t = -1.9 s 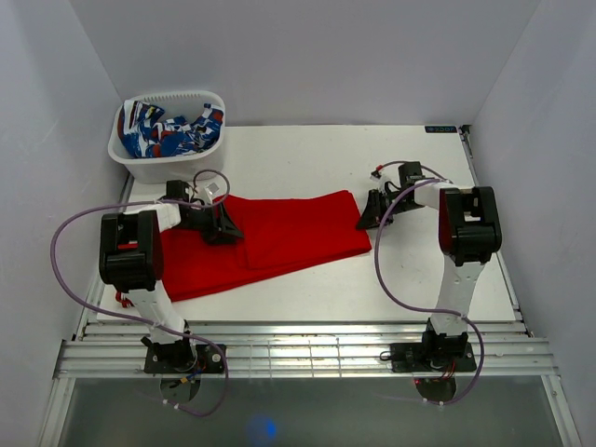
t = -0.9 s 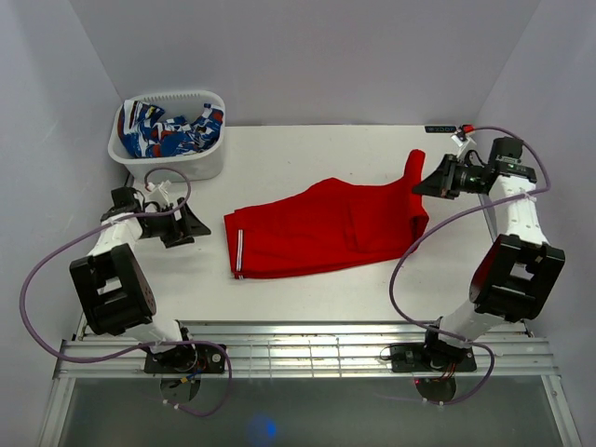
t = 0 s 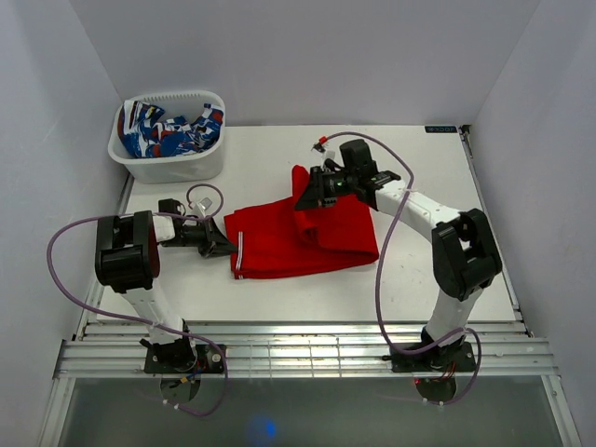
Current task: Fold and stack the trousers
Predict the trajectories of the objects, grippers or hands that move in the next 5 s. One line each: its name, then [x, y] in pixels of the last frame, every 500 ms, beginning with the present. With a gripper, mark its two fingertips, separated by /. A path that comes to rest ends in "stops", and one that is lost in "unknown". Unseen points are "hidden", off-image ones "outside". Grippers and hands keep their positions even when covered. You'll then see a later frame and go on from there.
red trousers: [303, 235] [293, 237] [292, 236] [292, 235] [292, 234] [290, 235] [290, 235] [290, 235] [290, 235] [290, 235] [290, 229]
robot's left gripper: [238, 250]/[238, 250] [239, 250]/[239, 250] [240, 250]/[240, 250] [240, 250]/[240, 250] [240, 251]/[240, 251] [226, 252]/[234, 244] [196, 212]/[208, 208] [250, 260]/[252, 256] [240, 248]/[243, 244] [237, 221]/[242, 217] [227, 206]/[239, 200]
robot's right gripper: [294, 207]/[294, 207] [260, 219]/[260, 219] [245, 228]/[245, 228] [238, 234]/[238, 234] [235, 237]/[235, 237] [224, 239]/[234, 242] [252, 206]/[263, 202] [299, 263]/[307, 266] [305, 251]/[311, 256] [301, 194]/[307, 196] [324, 180]/[334, 182]

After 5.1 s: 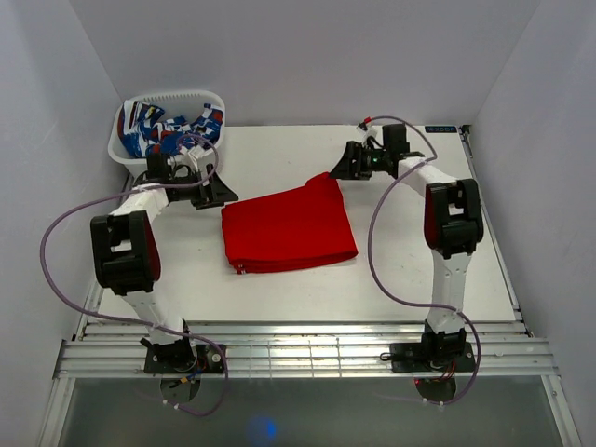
red trousers: [291, 228] [291, 228] [312, 214] [393, 188] [425, 174] [430, 168] [430, 169] [429, 169] [425, 160] stops
robot's left gripper: [225, 202]/[237, 197] [184, 188]/[207, 183] [179, 198]/[202, 191] [179, 202]/[201, 195] [180, 203]/[201, 196] [179, 205]/[201, 198] [179, 202]/[201, 196] [179, 204]/[201, 198] [179, 207]/[202, 201] [180, 209]/[202, 203] [178, 200]/[200, 200]
robot's right gripper: [327, 176]/[338, 178] [261, 225]/[280, 208] [283, 236]/[301, 226] [382, 195]/[402, 187] [408, 185]/[424, 168] [412, 177]/[425, 157] [440, 202]/[465, 193] [442, 216]/[468, 214] [442, 194]/[468, 194] [426, 192]/[452, 192] [437, 191]/[466, 185]

